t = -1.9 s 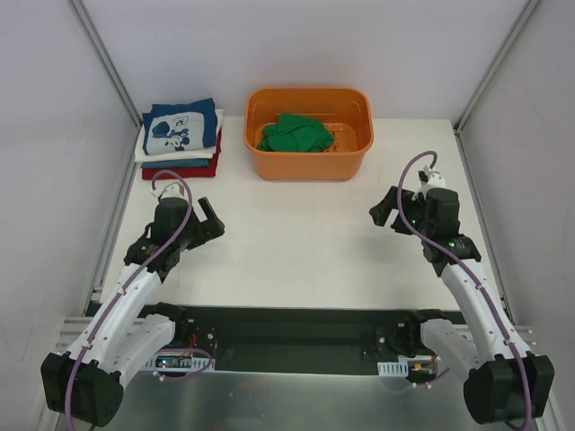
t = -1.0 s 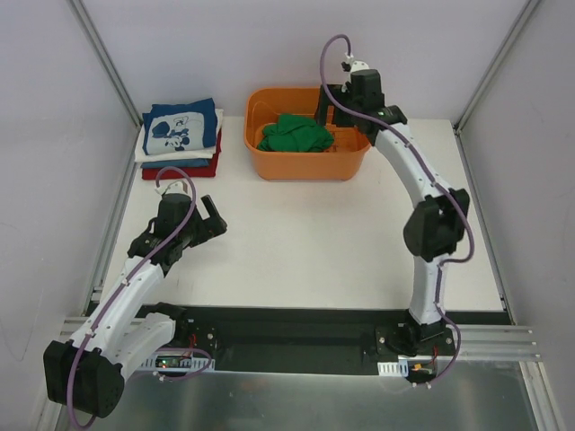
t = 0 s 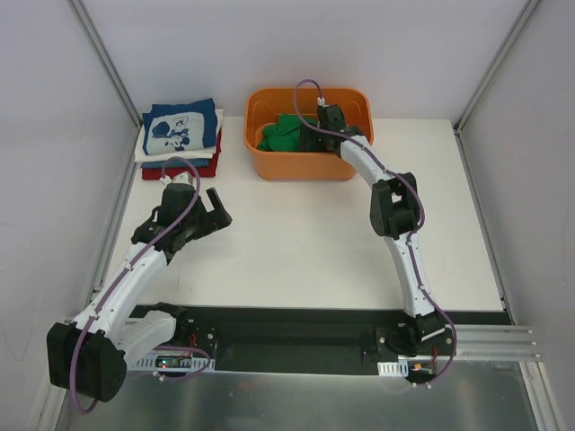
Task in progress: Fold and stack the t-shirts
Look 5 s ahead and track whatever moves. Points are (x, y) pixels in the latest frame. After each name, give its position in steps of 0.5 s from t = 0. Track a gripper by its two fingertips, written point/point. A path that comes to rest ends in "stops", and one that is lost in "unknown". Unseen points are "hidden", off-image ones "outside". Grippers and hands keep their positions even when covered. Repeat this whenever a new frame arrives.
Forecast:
green t-shirt: (295, 135) (293, 135) (305, 116) (282, 109) (297, 174) (309, 246) (313, 261) (314, 261) (315, 257) (316, 254) (315, 252)
robot's left gripper: (202, 229)/(230, 218) (202, 227)/(229, 216) (202, 225)/(229, 214) (201, 223)/(228, 212) (202, 225)/(228, 214) (209, 242)/(233, 230) (221, 257)/(244, 246) (262, 268)/(288, 267) (293, 244)/(321, 245) (302, 226)/(327, 232) (315, 220)/(332, 227)
robot's right gripper: (300, 153)/(324, 156) (307, 154)/(307, 154) (303, 94)/(303, 94) (289, 80)/(289, 80) (309, 135)/(309, 135) (325, 242)/(333, 241) (343, 224)/(373, 226) (374, 243)/(404, 250) (368, 248)/(398, 252) (364, 253)/(393, 257) (362, 255)/(391, 258)

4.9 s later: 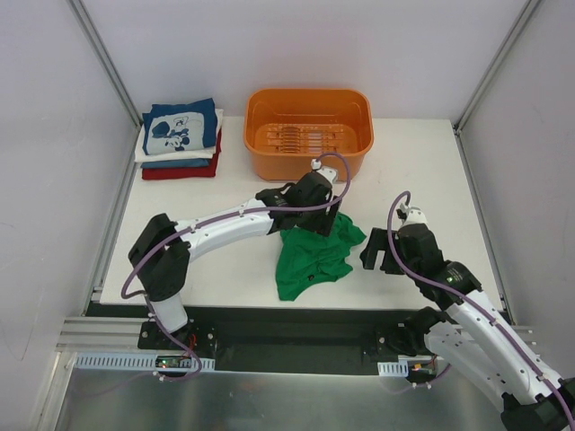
green t-shirt: (315, 252) (315, 251) (297, 250) (290, 252) (290, 250) (294, 248) (296, 248) (310, 236) (300, 233) (286, 233) (340, 204)
robot's left gripper: (312, 219)/(332, 227) (323, 219)/(323, 219) (296, 212)/(296, 212) (274, 226)/(274, 226) (229, 240)/(251, 239) (218, 242)/(238, 234) (241, 234)/(253, 230) (251, 207)/(251, 207) (173, 146)/(173, 146) (138, 161)/(138, 161) (125, 169)/(125, 169)
robot's right gripper: (362, 255)/(391, 257) (357, 262)/(386, 264) (326, 267)/(349, 264) (307, 251)/(311, 250) (329, 239)/(329, 239) (340, 244)/(340, 244) (340, 245)/(340, 245) (347, 219)/(347, 219) (436, 151)/(436, 151) (468, 163)/(469, 163) (503, 172)/(503, 172)

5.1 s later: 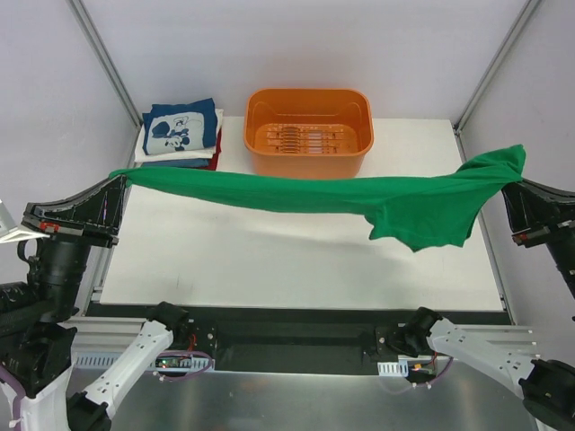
green t-shirt: (359, 198) (310, 238) (308, 260) (307, 268) (307, 268) (307, 268) (307, 266) (335, 221) (332, 250) (308, 263) (306, 249)
robot's left gripper: (121, 171)/(121, 171) (182, 160)/(182, 160) (211, 208)/(211, 208) (208, 205)/(208, 205) (210, 205)/(210, 205) (209, 205)/(209, 205) (209, 198)/(209, 198) (173, 157)/(173, 157) (93, 190)/(93, 190) (182, 140)/(182, 140) (215, 188)/(215, 188)
robot's right gripper: (504, 175)/(504, 175) (428, 160)/(429, 160) (369, 204)/(392, 205) (369, 235)/(381, 237) (372, 236)/(381, 239) (375, 239)/(376, 239) (390, 210)/(390, 210) (489, 146)/(489, 146) outside (451, 127)/(451, 127) (390, 167)/(390, 167)

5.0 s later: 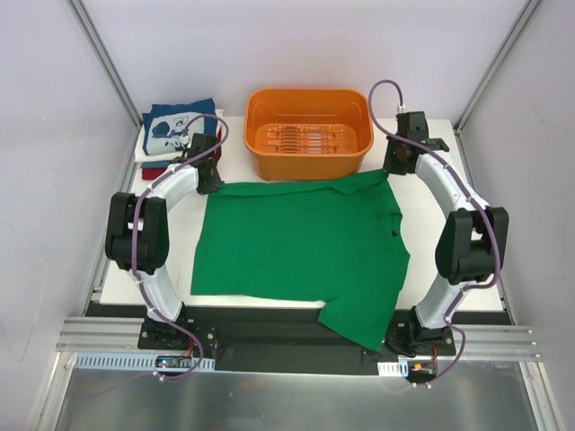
robot's left gripper: (215, 188)/(215, 188) (214, 187)/(214, 187) (212, 203)/(212, 203) (200, 214)/(217, 208) (208, 204)/(235, 194) (219, 216)/(244, 206) (219, 206)/(243, 195) (198, 218)/(223, 204) (195, 273)/(208, 262) (195, 274)/(203, 267) (200, 269)/(200, 269)
robot's right gripper: (388, 169)/(388, 169) (395, 183)/(395, 183) (398, 222)/(398, 222) (388, 249)/(406, 254) (363, 217)/(389, 227) (358, 203)/(381, 214) (361, 192)/(384, 203) (369, 212)/(396, 221) (367, 243)/(396, 249) (370, 246)/(400, 252) (360, 260)/(391, 261)

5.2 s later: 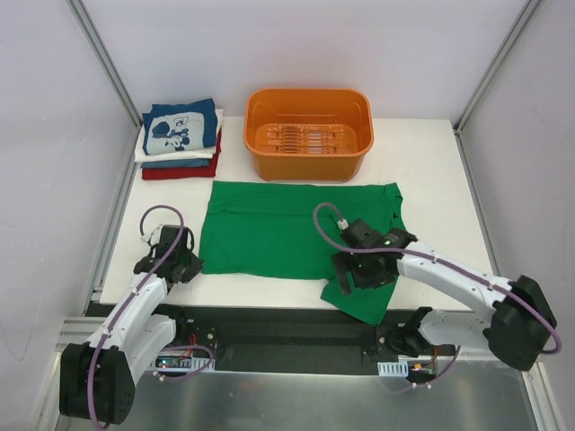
green t-shirt: (311, 240) (311, 240) (311, 240) (311, 240) (308, 235) (308, 226) (307, 217) (307, 215) (308, 215) (317, 226) (334, 228)
robot's left gripper: (200, 268)/(200, 268) (200, 268)/(200, 268) (199, 268)/(199, 268) (199, 266)/(199, 266) (200, 254)/(200, 254) (202, 233)/(202, 233) (204, 210)/(204, 210) (199, 213)/(222, 196) (225, 220)/(248, 205) (243, 257)/(268, 246) (279, 295)/(307, 293)
robot's right gripper: (344, 293)/(373, 286) (354, 324)/(377, 319) (365, 323)/(374, 322) (374, 321)/(374, 321) (368, 271)/(368, 271) (380, 216)/(380, 216) (385, 188)/(385, 188) (371, 193)/(400, 197) (347, 222)/(374, 231) (357, 220)/(383, 231) (374, 202)/(401, 209)

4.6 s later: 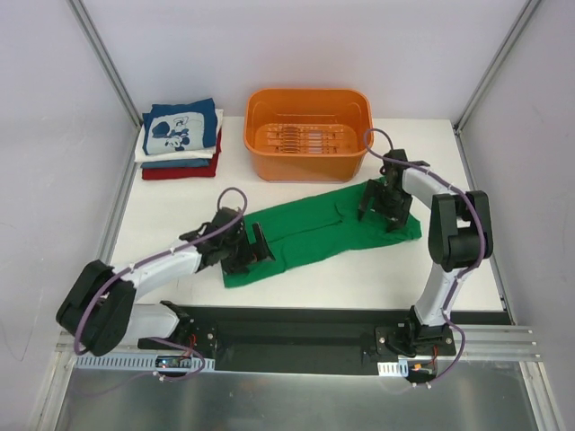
green t-shirt: (320, 230) (337, 227) (343, 227) (341, 228) (341, 228) (341, 229) (339, 231) (336, 228) (334, 224) (332, 226) (326, 232)
robot's left gripper: (250, 270)/(275, 260) (290, 289)/(318, 288) (259, 266)/(287, 263) (226, 267)/(250, 256) (238, 267)/(253, 261) (256, 259)/(256, 259) (249, 265)/(249, 265) (245, 249)/(245, 249) (246, 240)/(246, 240) (247, 240)/(247, 240) (231, 250)/(231, 250)
robot's right gripper: (362, 218)/(388, 229) (378, 197)/(404, 203) (385, 190)/(414, 195) (289, 286)/(314, 266) (272, 318)/(285, 301) (278, 313)/(283, 307) (281, 312)/(281, 312) (280, 291)/(281, 290) (259, 294)/(269, 282) (258, 299)/(266, 288) (251, 312)/(251, 312)

